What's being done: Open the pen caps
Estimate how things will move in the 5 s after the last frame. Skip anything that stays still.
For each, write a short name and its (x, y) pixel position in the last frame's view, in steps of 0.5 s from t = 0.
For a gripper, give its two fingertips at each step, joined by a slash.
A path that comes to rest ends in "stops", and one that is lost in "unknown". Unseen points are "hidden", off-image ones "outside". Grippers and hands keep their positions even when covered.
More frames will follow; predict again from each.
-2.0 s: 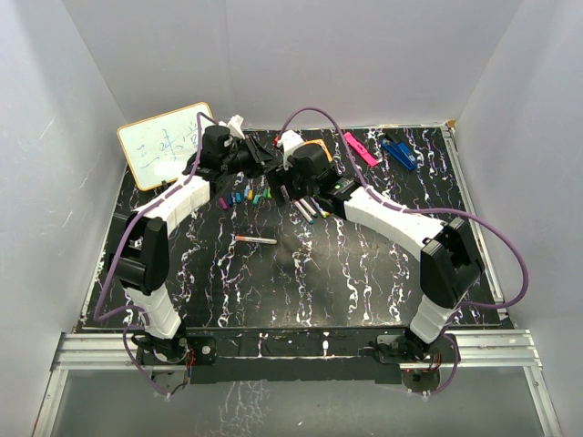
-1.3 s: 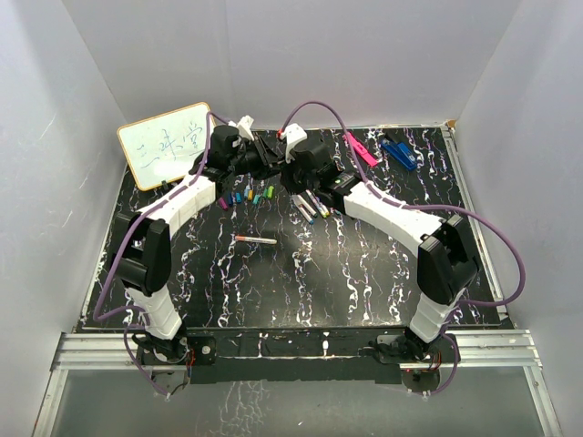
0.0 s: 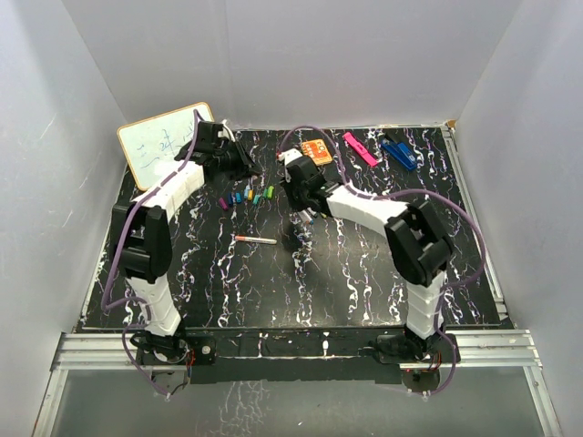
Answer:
tan pen cap: (254, 176) (251, 182) (246, 193) (241, 207) (239, 213) (243, 212) stops
white pen with orange tip: (257, 239) (257, 239) (257, 239) (257, 239) (257, 239) (257, 239) (257, 239) (257, 239) (257, 239) (258, 237) (269, 220)
salmon pen cap: (240, 238) (240, 238) (240, 238) (240, 238) (240, 238) (240, 238) (240, 238) (240, 238) (240, 238) (242, 235) (256, 212)
robot's left gripper: (260, 172)/(261, 171) (255, 182)/(256, 181) (253, 190)/(254, 190) (245, 206)/(247, 206) (243, 213)/(245, 213) (240, 210)/(247, 208) (218, 182)/(244, 173) (193, 159)/(220, 145) (187, 161)/(212, 145) (187, 162)/(213, 146) (207, 168)/(228, 153)
robot's right gripper: (291, 202)/(292, 201) (288, 209)/(290, 208) (285, 207)/(286, 207) (280, 205)/(288, 200) (279, 188)/(290, 182) (280, 206)/(292, 197) (264, 229)/(277, 215) (255, 243)/(266, 227) (255, 244)/(263, 232) (259, 239)/(261, 236) (271, 236)/(272, 235)

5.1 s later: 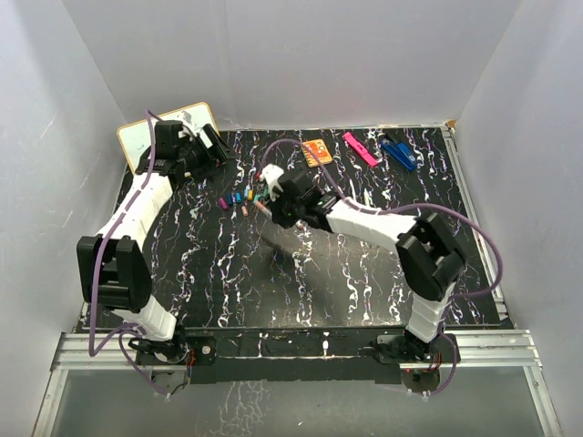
white pen with orange tip: (272, 216) (280, 192) (281, 189) (280, 189) (280, 189) hidden hidden hidden hidden hidden (289, 219)
salmon pen cap: (260, 206) (270, 180) (273, 178) (272, 177) (271, 177) hidden hidden hidden hidden (243, 157) (238, 177)
robot's left gripper: (221, 168)/(238, 155) (254, 173)/(269, 162) (266, 180)/(280, 170) (272, 176)/(279, 170) (276, 173)/(279, 171) (280, 176)/(281, 175) (286, 177)/(287, 176) (287, 176)/(289, 175) (290, 171)/(291, 170) (252, 153)/(253, 152) (241, 167)/(243, 167)
robot's right gripper: (274, 219)/(274, 218) (283, 197)/(283, 197) (282, 190)/(282, 189) (281, 190)/(282, 190) (280, 191)/(281, 190) (271, 194)/(290, 184) (270, 189)/(283, 183) (278, 188)/(279, 188) (284, 187)/(286, 186) (295, 216)/(297, 216) (279, 210)/(281, 209)

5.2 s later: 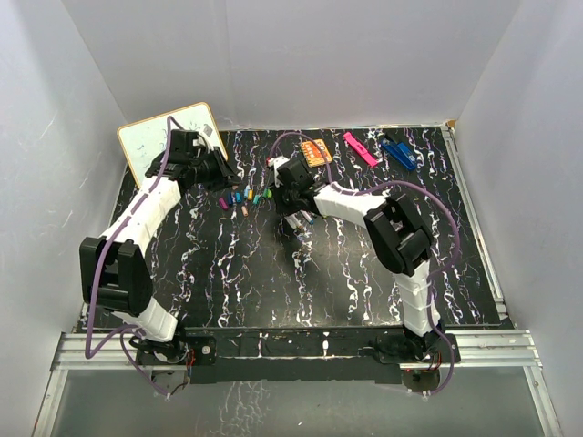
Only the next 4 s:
salmon pen cap: (235, 187) (234, 197) (234, 208) (234, 214) stops
robot's left gripper: (240, 181)/(241, 181) (239, 191)/(240, 190) (239, 202)/(240, 201) (238, 217)/(240, 216) (239, 213)/(240, 212) (234, 213)/(240, 211) (214, 171)/(242, 163) (144, 168)/(177, 151) (141, 185)/(172, 165)
robot's right gripper: (277, 210)/(279, 210) (275, 215)/(278, 213) (272, 213)/(280, 209) (277, 175)/(293, 168) (289, 179)/(308, 171) (291, 177)/(310, 169) (303, 166)/(333, 160) (388, 152)/(415, 172) (408, 159)/(431, 184)

